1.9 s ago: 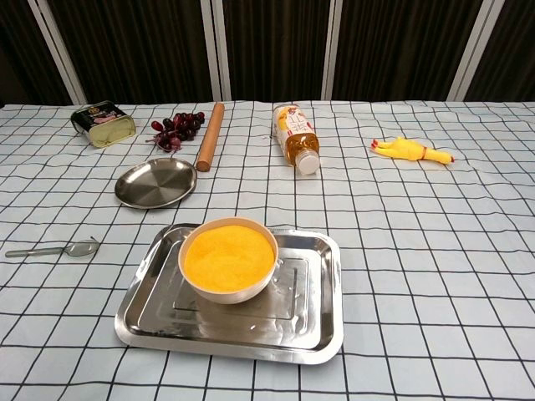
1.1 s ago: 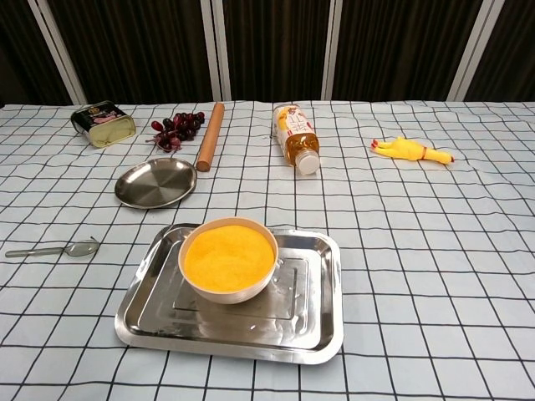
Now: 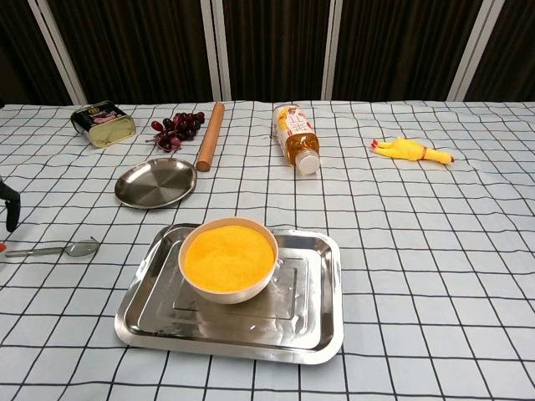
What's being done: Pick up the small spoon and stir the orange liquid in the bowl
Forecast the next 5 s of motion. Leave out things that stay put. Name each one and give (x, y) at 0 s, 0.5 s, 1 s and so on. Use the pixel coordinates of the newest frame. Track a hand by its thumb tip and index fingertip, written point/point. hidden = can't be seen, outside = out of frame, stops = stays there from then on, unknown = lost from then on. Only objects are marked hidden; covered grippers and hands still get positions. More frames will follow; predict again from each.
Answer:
clear plastic spoon: (57, 250) (57, 250) (57, 250) (57, 248) (54, 246) (54, 220) (89, 186) (181, 206) (198, 228) (210, 242) (204, 241)
five-fingered robot hand: (3, 246)/(11, 229) (25, 253)/(32, 239) (30, 256)/(36, 244) (30, 256)/(34, 245) (28, 253)/(33, 242) (28, 222)/(33, 212) (60, 185)/(67, 175) (146, 197)/(153, 188) (161, 216)/(168, 206) (167, 233)/(178, 214) (128, 223)/(155, 183)

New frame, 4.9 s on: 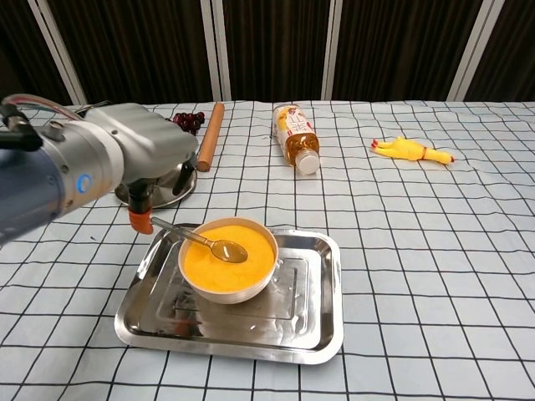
five-fingered robot hand: (149, 231)/(176, 193) (47, 193)/(74, 144) (50, 196)/(76, 155) (102, 204)/(119, 177) (150, 224)/(163, 204) (163, 235)/(177, 216) (167, 236)/(178, 221) (168, 237)/(176, 225) (166, 236)/(174, 224) stops

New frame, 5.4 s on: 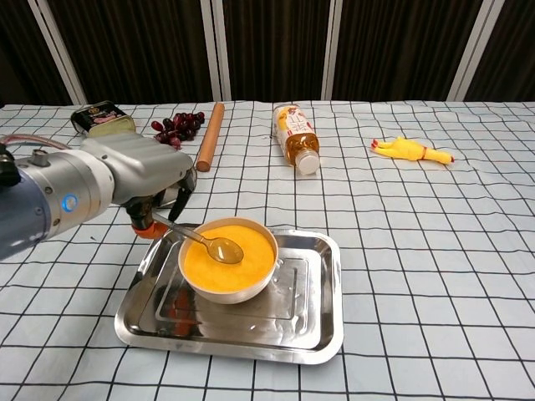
clear plastic spoon: (201, 239) (194, 223) (193, 210) (206, 205) (204, 199) (208, 207) (223, 219) (215, 203) (211, 200) (219, 218) (223, 220)
five-fingered robot hand: (166, 227)/(171, 219) (159, 207)/(165, 199) (160, 186)/(167, 179) (183, 174)/(191, 169) (189, 168)/(199, 163) (195, 176)/(206, 171) (211, 187)/(221, 183) (202, 170)/(212, 165) (201, 171)/(211, 166) (211, 188)/(221, 184) (214, 187)/(224, 183)

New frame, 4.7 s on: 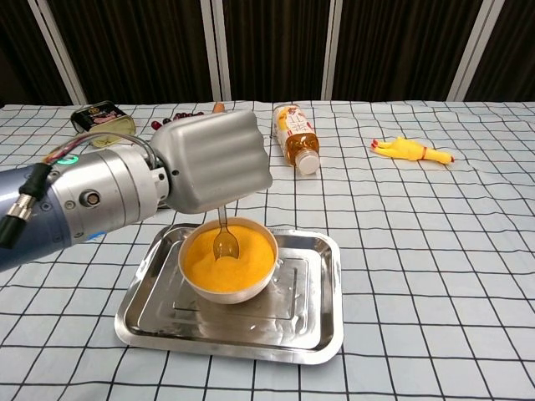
clear plastic spoon: (223, 226) (223, 216) (218, 205) (229, 217) (242, 243) (219, 231) (224, 219) (233, 234) (224, 231) (221, 212) (222, 214)
five-fingered robot hand: (216, 195)/(226, 191) (212, 181)/(222, 177) (210, 174)/(221, 169) (225, 188)/(236, 184) (237, 211)/(248, 206) (214, 201)/(225, 197) (217, 188)/(228, 184) (228, 203)/(239, 199) (219, 202)/(230, 198) (216, 183)/(227, 179) (220, 188)/(231, 184)

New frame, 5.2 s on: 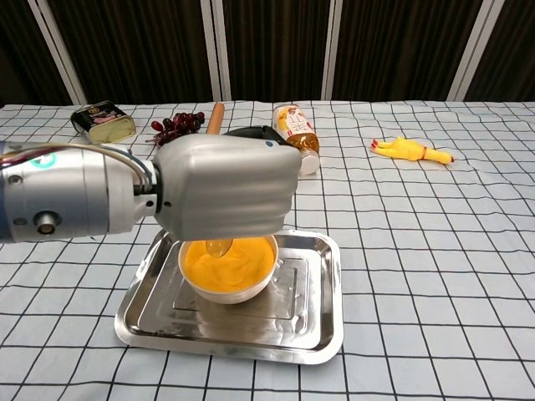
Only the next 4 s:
clear plastic spoon: (224, 220) (216, 214) (216, 212) (174, 175) (120, 150) (103, 159) (122, 172) (134, 184) (134, 184)
five-fingered robot hand: (224, 196)/(235, 192) (217, 193)/(228, 189) (215, 187)/(226, 183) (155, 150)/(165, 144) (88, 131)/(95, 122) (72, 147)/(77, 138) (83, 163)/(89, 148) (76, 172)/(86, 140) outside

